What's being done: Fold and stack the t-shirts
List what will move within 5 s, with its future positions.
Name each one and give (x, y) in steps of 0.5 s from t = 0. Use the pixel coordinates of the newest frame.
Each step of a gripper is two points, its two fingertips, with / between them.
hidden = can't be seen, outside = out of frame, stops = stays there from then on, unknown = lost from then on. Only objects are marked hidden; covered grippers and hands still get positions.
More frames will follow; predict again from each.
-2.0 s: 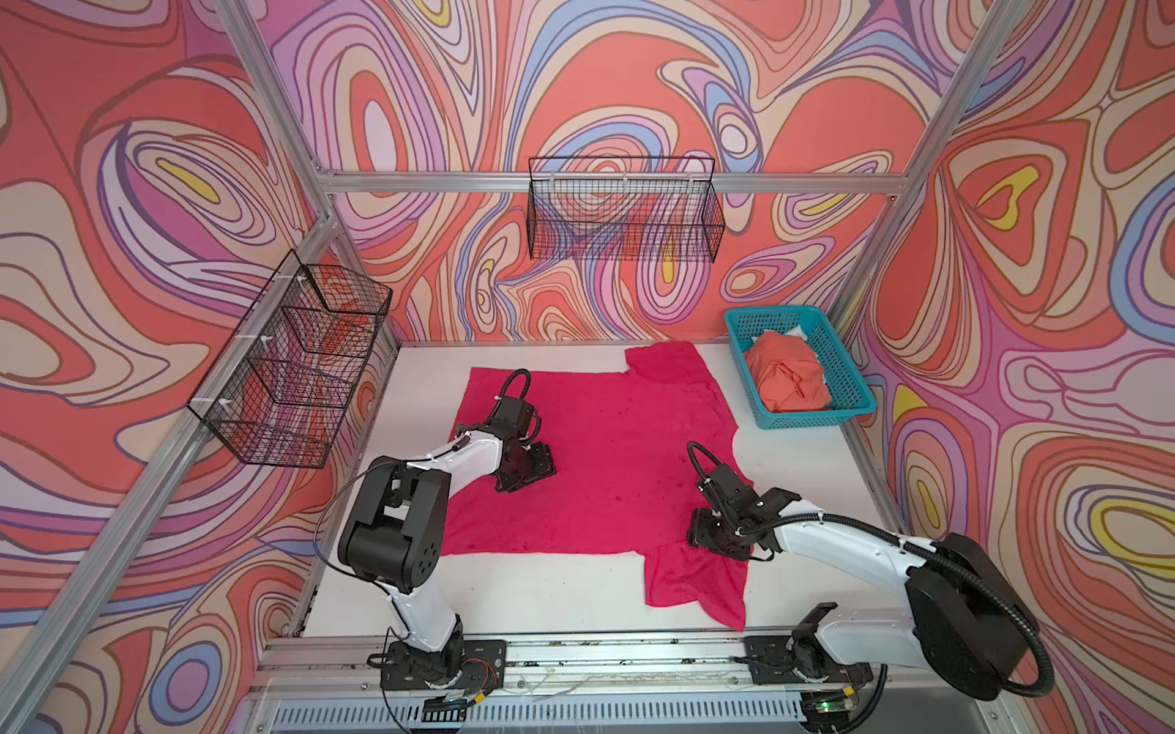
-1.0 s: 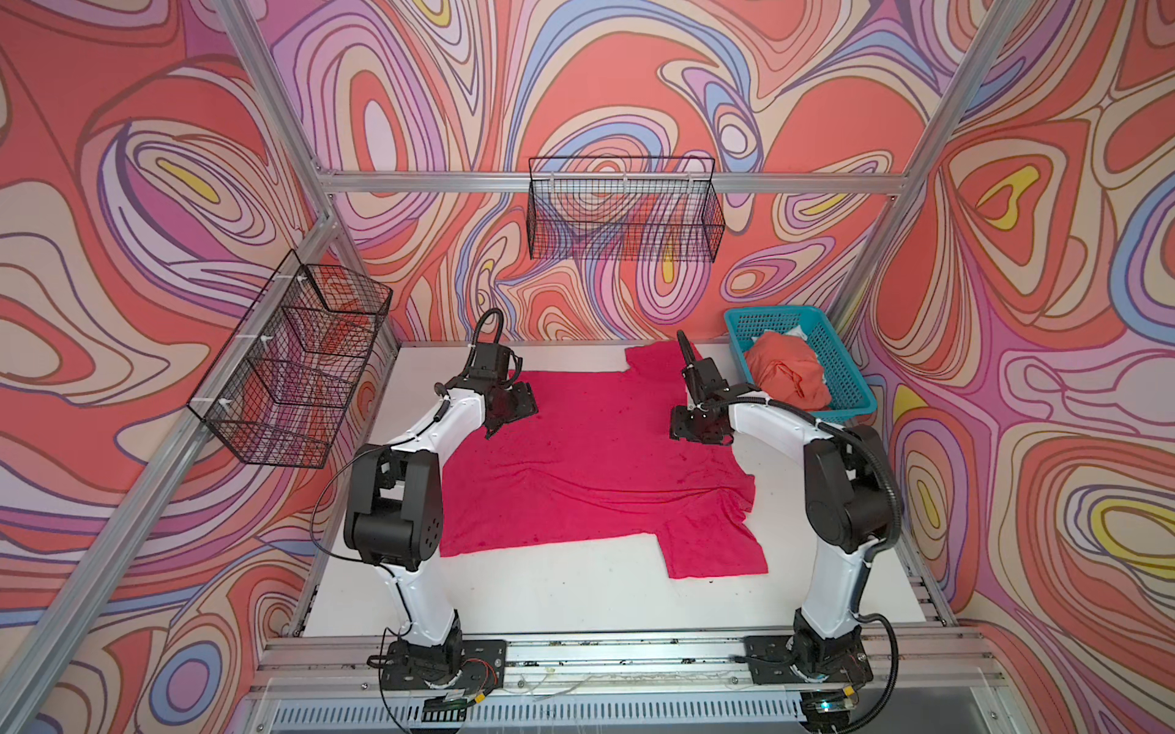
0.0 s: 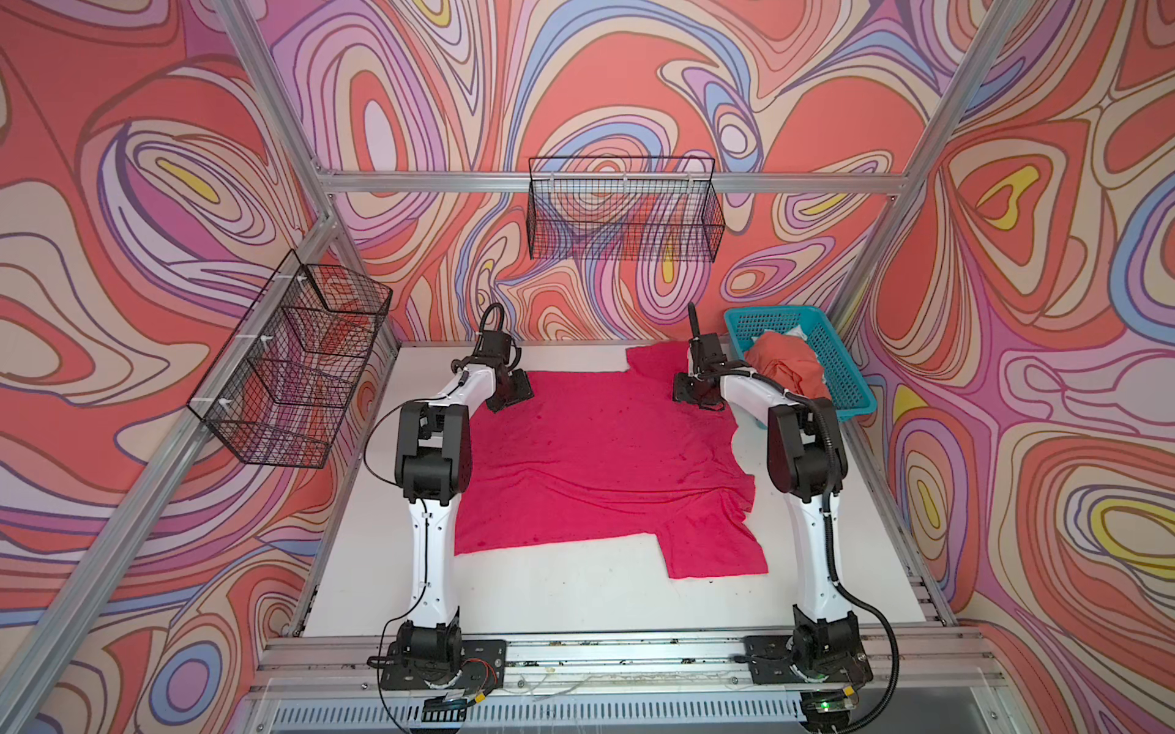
magenta t-shirt: (608, 462) (610, 475) (608, 492) (608, 500) (608, 505) (608, 506) (608, 506) (608, 506) (607, 503) stops
robot's left gripper: (508, 402)/(529, 394) (504, 446)/(522, 436) (501, 461)/(520, 451) (501, 471)/(520, 460) (502, 474)/(521, 462) (505, 448)/(530, 433) (504, 450)/(530, 434) (504, 453)/(530, 437) (503, 453)/(530, 437) (457, 430)/(482, 413) (459, 427)/(480, 411)
robot's right gripper: (673, 395)/(694, 397) (678, 414)/(699, 416) (677, 440)/(700, 441) (682, 454)/(705, 456) (687, 460)/(711, 462) (689, 389)/(712, 393) (710, 388)/(724, 392) (709, 391)/(717, 393) (711, 390)/(711, 390) (725, 366)/(725, 366) (743, 361)/(743, 361)

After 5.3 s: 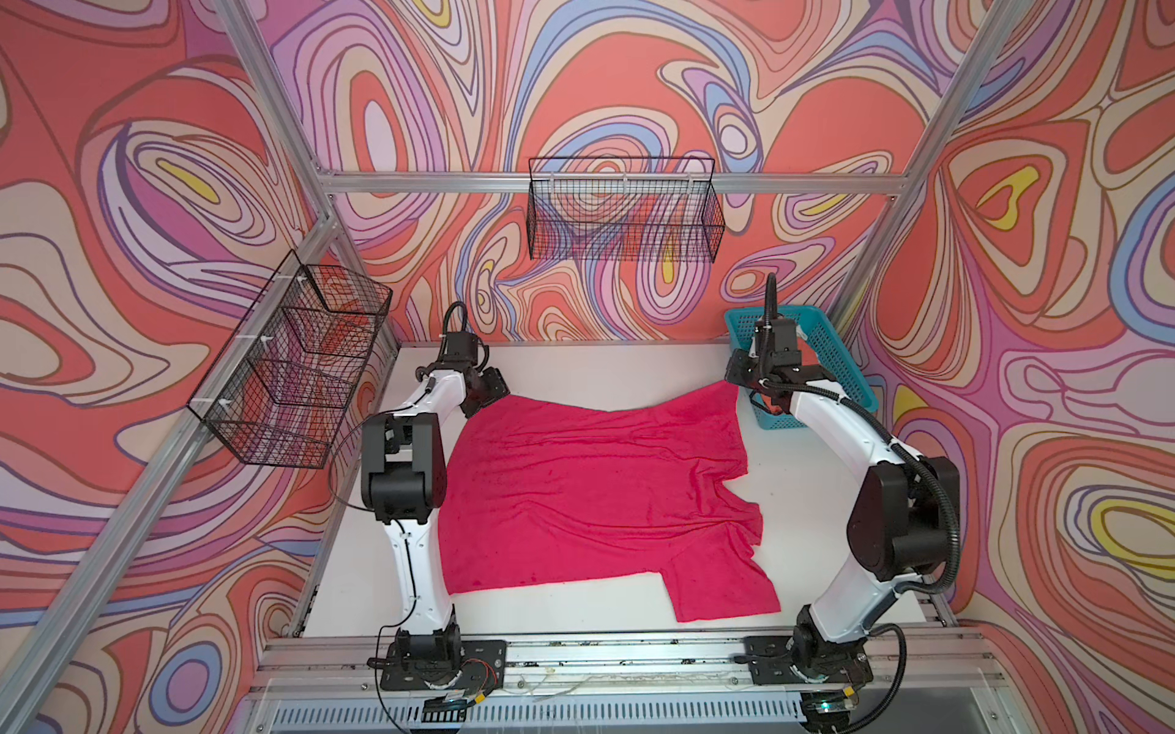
robot's left gripper: (484, 402)/(506, 390) (489, 439)/(510, 425) (494, 466)/(516, 449) (477, 414)/(493, 404) (468, 414)/(479, 408) (469, 418)/(477, 413) (474, 419)/(475, 419) (473, 395)/(473, 395) (459, 354)/(459, 354) (464, 367)/(464, 367) (459, 398)/(459, 398)
robot's right gripper: (739, 366)/(739, 366) (739, 367)/(739, 367) (739, 367)/(739, 368) (733, 370)/(734, 370) (733, 372)/(733, 372) (733, 372)/(733, 372) (733, 372)/(733, 372) (732, 357)/(732, 357) (723, 321)/(724, 321) (718, 323)/(718, 323) (722, 366)/(722, 366)

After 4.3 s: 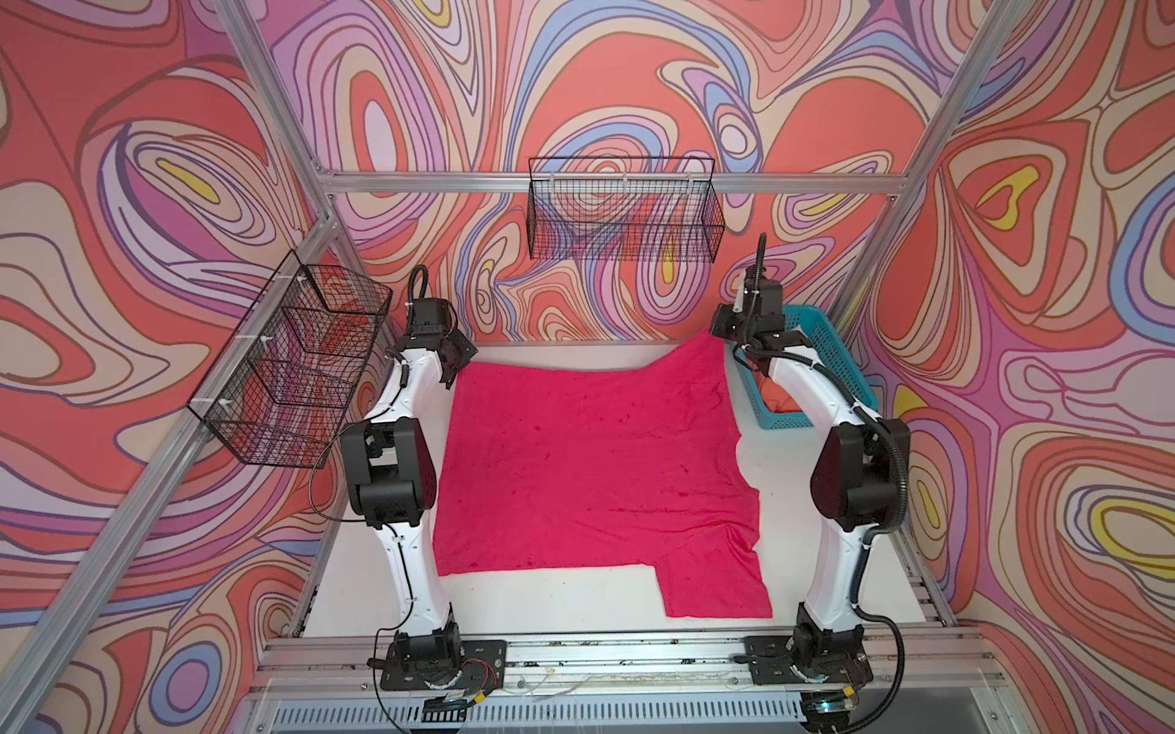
magenta t-shirt: (604, 475) (604, 485) (604, 494) (604, 499) stops
robot's left gripper: (461, 357)/(461, 357) (465, 399)/(465, 399) (453, 410)/(453, 410) (454, 422)/(454, 422) (454, 428)/(454, 428) (453, 418)/(453, 418) (453, 413)/(453, 413) (449, 412)/(449, 412) (454, 442)/(454, 442) (454, 459)/(454, 459) (446, 450)/(446, 450)
robot's right gripper: (722, 313)/(722, 313) (716, 365)/(716, 365) (730, 384)/(730, 384) (732, 406)/(732, 406) (735, 424)/(735, 424) (737, 413)/(737, 413) (742, 394)/(742, 394) (749, 404)/(749, 404) (744, 438)/(744, 438) (743, 448)/(743, 448) (744, 453)/(744, 453)

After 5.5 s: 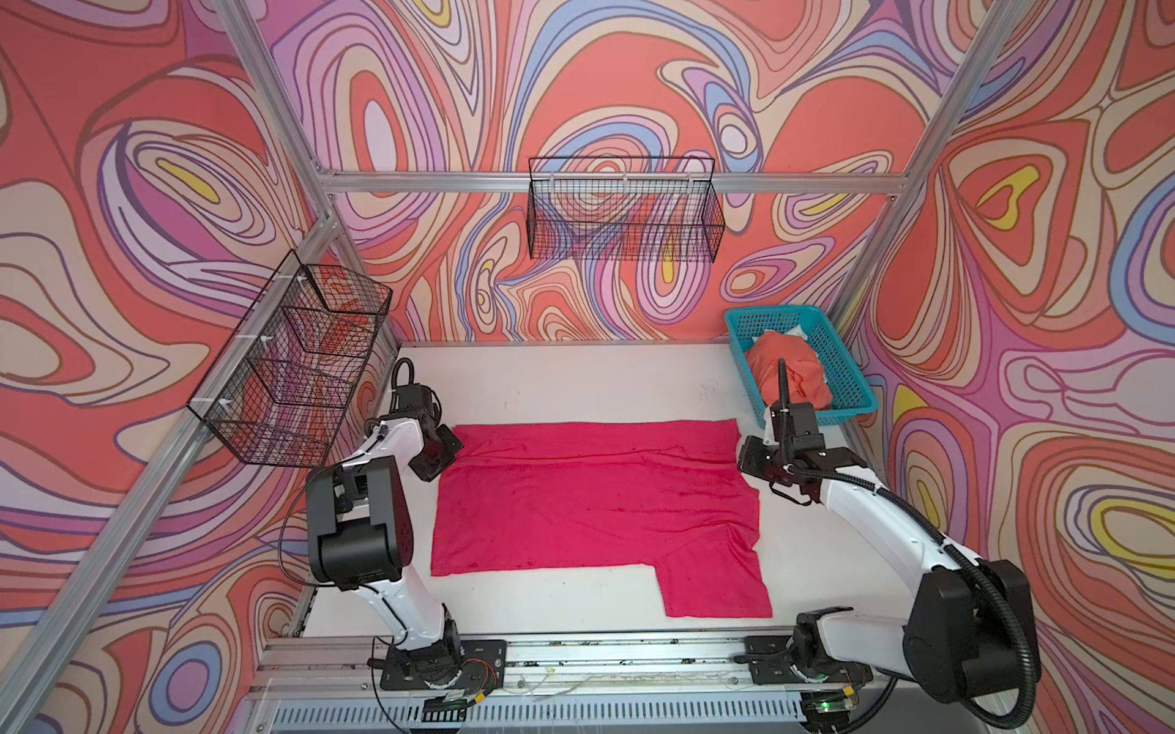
robot's left gripper: (449, 462)/(449, 462) (449, 465)/(449, 465) (439, 477)/(456, 461) (464, 458)/(483, 443) (479, 467)/(498, 454) (463, 477)/(482, 463) (460, 463)/(479, 448) (485, 440)/(497, 430) (474, 448)/(486, 439) stops
robot's right gripper: (745, 458)/(745, 458) (745, 488)/(745, 488) (737, 495)/(755, 502) (691, 459)/(713, 464) (688, 449)/(710, 454) (699, 465)/(721, 471) (707, 464)/(729, 471) (701, 429)/(720, 435) (703, 430)/(720, 435) (694, 432)/(715, 436) (677, 437)/(698, 440)

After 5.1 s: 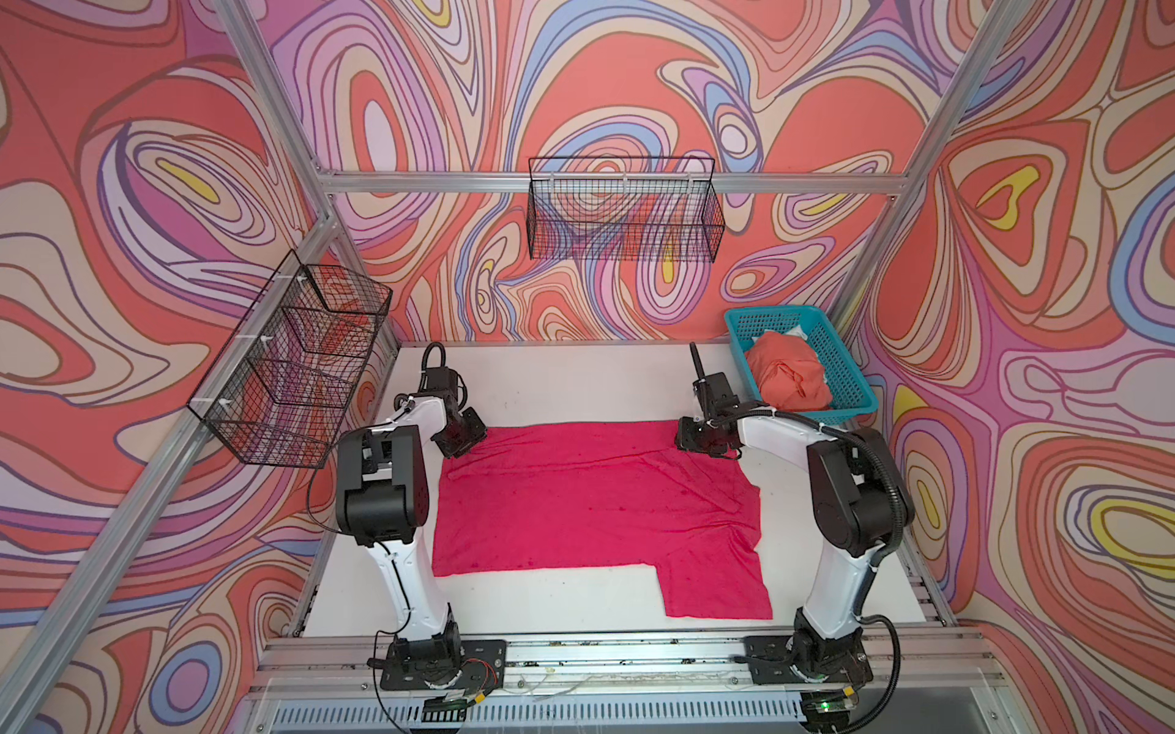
robot's right gripper: (675, 441)/(693, 444) (669, 446)/(680, 447) (676, 448)/(676, 448) (673, 447)/(673, 447) (662, 471)/(662, 471) (650, 496)/(653, 496) (644, 480)/(661, 481) (640, 492)/(657, 491) (643, 502)/(653, 502) (647, 500)/(647, 500) (637, 501)/(643, 500)

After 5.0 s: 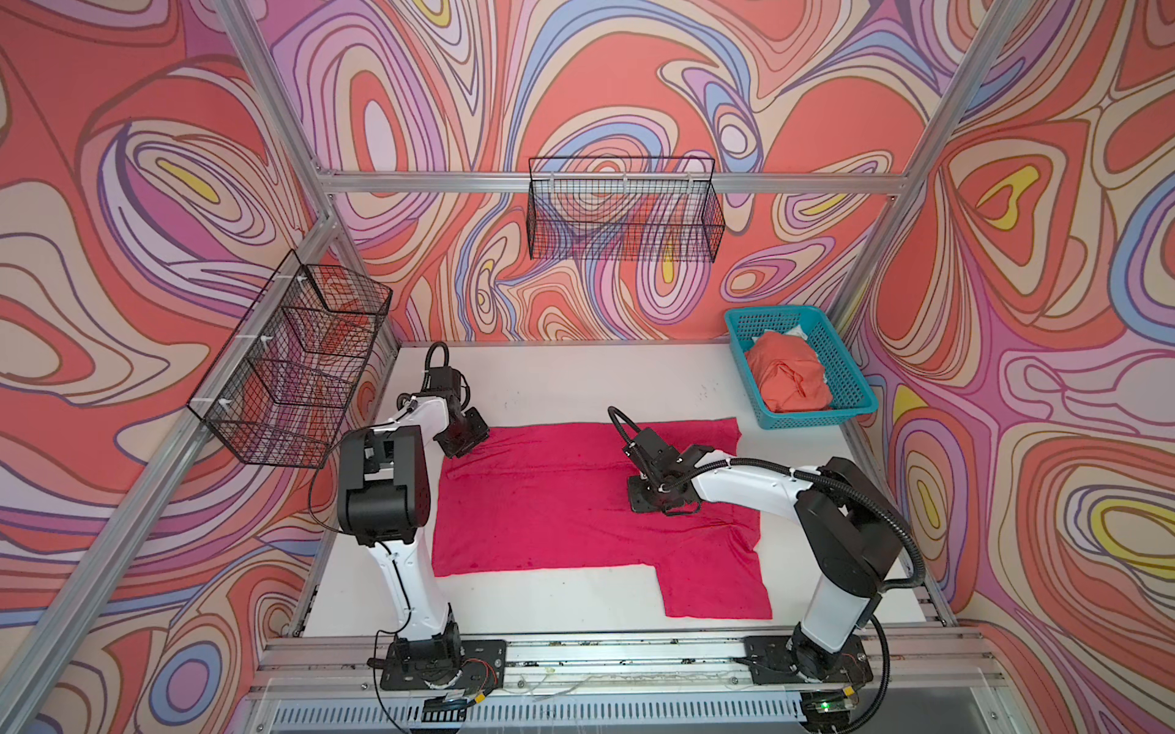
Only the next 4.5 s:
magenta t-shirt: (604, 505) (604, 505) (604, 500) (606, 470) (608, 454) stops
robot's left gripper: (473, 448)/(486, 439) (488, 433)/(502, 424) (486, 444)/(499, 434) (485, 416)/(497, 407) (485, 408)/(505, 393) (473, 481)/(498, 462) (472, 494)/(496, 473) (465, 495)/(488, 473) (446, 516)/(462, 499) (451, 528)/(460, 518)
robot's right gripper: (637, 501)/(643, 500) (651, 464)/(668, 465) (686, 437)/(702, 440) (677, 400)/(691, 403) (676, 391)/(697, 394) (715, 483)/(738, 491) (739, 550)/(752, 557) (744, 555)/(744, 555) (740, 517)/(740, 517) (737, 504)/(737, 504)

